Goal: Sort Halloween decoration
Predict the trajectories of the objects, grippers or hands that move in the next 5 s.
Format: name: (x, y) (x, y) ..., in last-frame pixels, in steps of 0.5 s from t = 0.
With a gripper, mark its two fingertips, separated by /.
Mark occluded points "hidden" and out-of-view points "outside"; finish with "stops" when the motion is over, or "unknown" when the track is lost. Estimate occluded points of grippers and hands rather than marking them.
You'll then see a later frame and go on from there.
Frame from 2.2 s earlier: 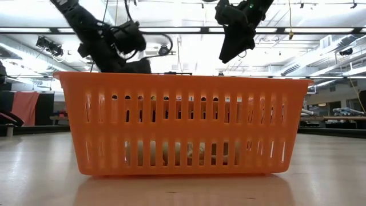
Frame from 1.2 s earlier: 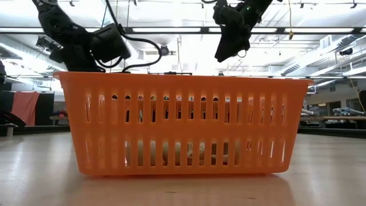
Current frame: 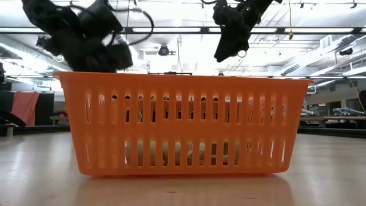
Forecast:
robot's left gripper: (130, 117)/(129, 115) (142, 61)/(140, 58) (137, 41)/(135, 35) (155, 29)/(152, 21) (174, 50)/(167, 28) (180, 57)/(174, 36) (176, 62)/(170, 42) (162, 57)/(156, 39) (130, 49)/(123, 33) (103, 52)/(98, 44) (109, 51)/(107, 44)
robot's right gripper: (215, 58)/(218, 61) (207, 51)/(210, 56) (205, 40)/(210, 48) (204, 39)/(209, 46) (204, 37)/(210, 45) (211, 42)/(216, 49) (221, 45)/(224, 53) (218, 20)/(213, 36) (197, 19)/(190, 37) (167, 70)/(159, 78) (173, 82)/(157, 88)

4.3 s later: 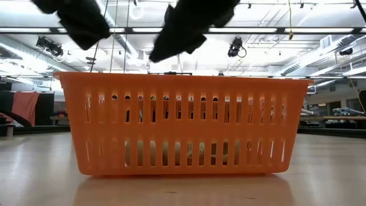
orange plastic basket: (184, 123) (184, 123) (182, 123) (181, 123) (180, 123) (178, 124) (175, 124) (183, 124) (186, 124) stops
robot's left gripper: (113, 45)/(106, 35) (105, 54)/(102, 47) (112, 50)/(111, 44) (108, 52)/(107, 45) (106, 58)/(104, 53) (110, 59)/(110, 54) (112, 57)/(111, 51) (110, 58)/(109, 53) (113, 62)/(112, 58) (129, 67)/(130, 65) (125, 87)/(125, 85)
robot's right gripper: (162, 48)/(156, 60) (175, 84)/(162, 92) (169, 115)/(151, 114) (159, 126)/(144, 117) (175, 122)/(158, 114) (191, 108)/(172, 103) (164, 138)/(147, 130) (185, 158)/(173, 153) (175, 112)/(170, 111) (185, 68)/(181, 70) (209, 100)/(207, 102)

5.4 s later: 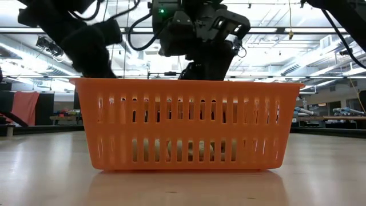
robot's left gripper: (125, 98)/(125, 96) (116, 107)/(116, 106) (112, 104)/(111, 103) (111, 121)/(109, 121) (111, 140)/(107, 141) (119, 141)/(117, 141) (121, 141)/(120, 142) (130, 136)/(130, 136) (129, 136)/(129, 135) (150, 97)/(150, 95) (177, 97)/(178, 94)
robot's right gripper: (215, 93)/(207, 101) (229, 87)/(222, 93) (231, 83)/(226, 88) (231, 84)/(228, 88) (224, 81)/(222, 85) (224, 81)/(221, 85) (223, 81)/(221, 85) (221, 81)/(220, 85) (221, 81)/(220, 85) (221, 82)/(220, 86) (224, 86)/(224, 89)

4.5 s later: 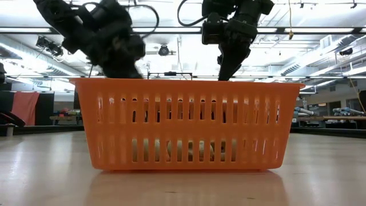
robot's left gripper: (150, 97)/(150, 95) (177, 97)/(178, 94) (189, 105)/(191, 100) (187, 96)/(190, 88) (185, 83)/(188, 74) (186, 83)/(189, 73) (184, 83)/(187, 73) (179, 88)/(182, 79) stops
robot's right gripper: (221, 82)/(220, 86) (224, 86)/(224, 89) (234, 86)/(233, 91) (236, 117)/(234, 119) (233, 129)/(230, 130) (238, 136)/(236, 137) (230, 138)/(229, 138) (233, 130)/(233, 130) (230, 124)/(229, 127) (223, 136)/(222, 137) (222, 136)/(222, 136)

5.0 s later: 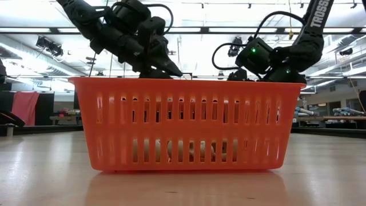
robot's left gripper: (179, 89)/(182, 80) (179, 89)/(182, 80) (168, 100)/(171, 93) (140, 103)/(143, 98) (129, 118)/(128, 115) (138, 120)/(139, 117) (142, 125)/(144, 124) (146, 135)/(148, 135) (150, 138)/(151, 138) (158, 141)/(160, 141) (155, 146)/(157, 147)
robot's right gripper: (222, 136)/(222, 136) (234, 119)/(232, 120) (215, 81)/(213, 84) (189, 100)/(189, 102) (189, 97)/(190, 101) (185, 86)/(186, 91) (191, 71)/(193, 76) (199, 45)/(201, 50) (203, 46)/(204, 52) stops

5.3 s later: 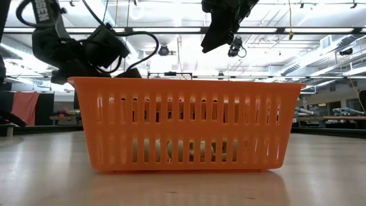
robot's left gripper: (151, 140)/(152, 140) (154, 114)/(154, 112) (136, 132)/(135, 132) (138, 143)/(135, 144) (135, 149)/(132, 151) (130, 152)/(127, 154) (121, 149)/(116, 151) (119, 150)/(117, 151) (119, 146)/(116, 146) (126, 129)/(124, 129) (147, 101)/(146, 99)
robot's right gripper: (202, 47)/(203, 52) (200, 45)/(201, 51) (199, 45)/(201, 51) (199, 45)/(201, 50) (198, 44)/(200, 50) (198, 44)/(200, 50) (194, 40)/(196, 46) stops

